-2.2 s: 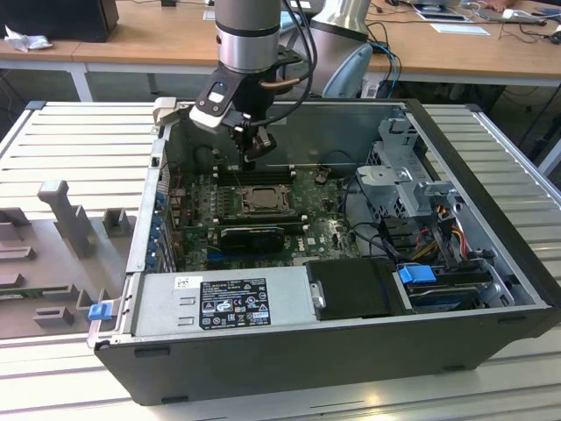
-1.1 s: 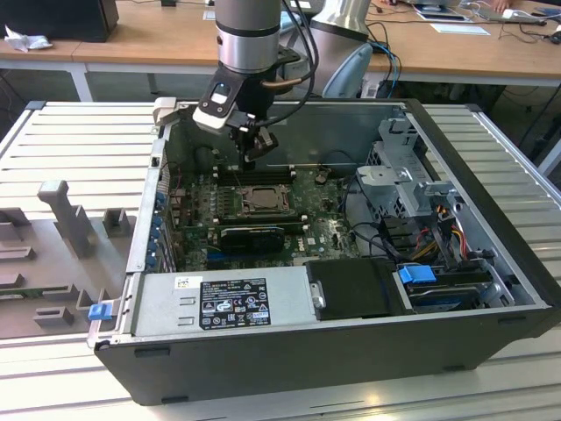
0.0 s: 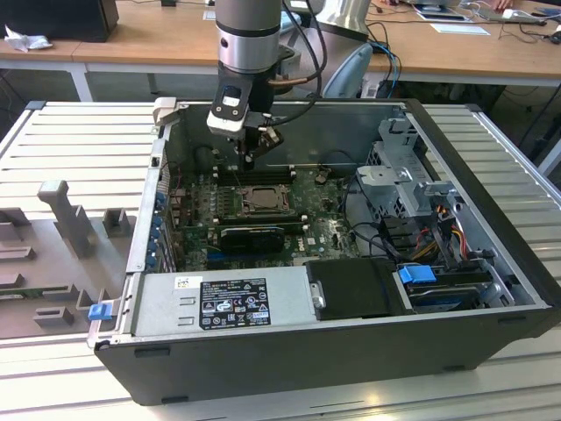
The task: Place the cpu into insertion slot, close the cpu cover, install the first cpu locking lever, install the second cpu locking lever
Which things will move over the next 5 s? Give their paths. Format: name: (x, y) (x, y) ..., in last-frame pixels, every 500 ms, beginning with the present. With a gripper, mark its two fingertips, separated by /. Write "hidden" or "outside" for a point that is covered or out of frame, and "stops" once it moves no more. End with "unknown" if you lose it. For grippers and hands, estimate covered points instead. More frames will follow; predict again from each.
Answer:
gripper: (246, 170)/(246, 170) (246, 171)/(245, 170) (245, 171)/(245, 171) (246, 171)/(245, 171) (249, 172)/(248, 172) (248, 173)/(248, 173) (248, 173)/(247, 173) (237, 174)/(236, 174) (226, 174)/(226, 174) (221, 172)/(221, 172) (220, 169)/(219, 169)

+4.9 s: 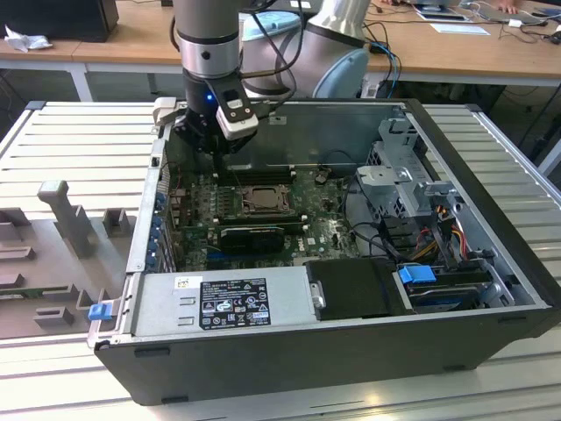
first metal cpu locking lever: (237, 177) (240, 177) (259, 178) (259, 179) (259, 179) (259, 179) (259, 179) (261, 181) (262, 182) stops
gripper: (220, 170)/(219, 170) (224, 167)/(224, 167) (247, 168)/(247, 168) (256, 167)/(256, 167) (258, 170)/(257, 170) (263, 174)/(262, 174) (263, 174)/(263, 174) (266, 176)/(266, 176) (269, 177)/(269, 177) stops

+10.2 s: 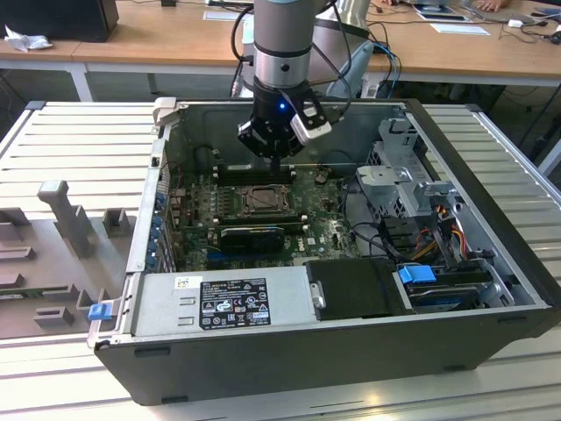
gripper: (275, 173)/(274, 173) (275, 175)/(275, 175) (276, 178)/(275, 178) (276, 177)/(276, 177) (276, 177)/(276, 177) (277, 181)/(277, 181) (278, 193)/(278, 193) (278, 198)/(278, 198) (278, 201)/(277, 201) (270, 204)/(270, 204) (257, 206)/(257, 206)

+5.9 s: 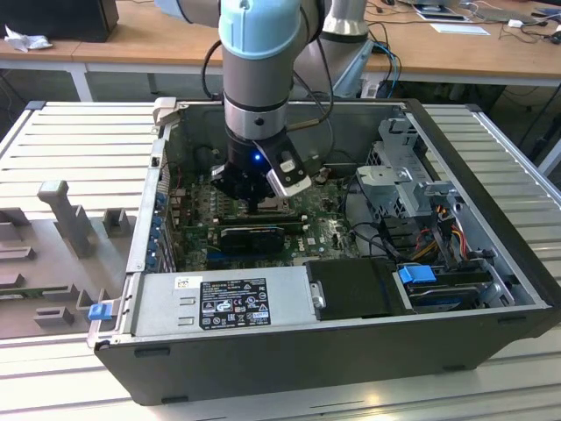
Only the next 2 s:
gripper: (252, 211)/(252, 211) (247, 212)/(247, 212) (244, 216)/(244, 216) stops

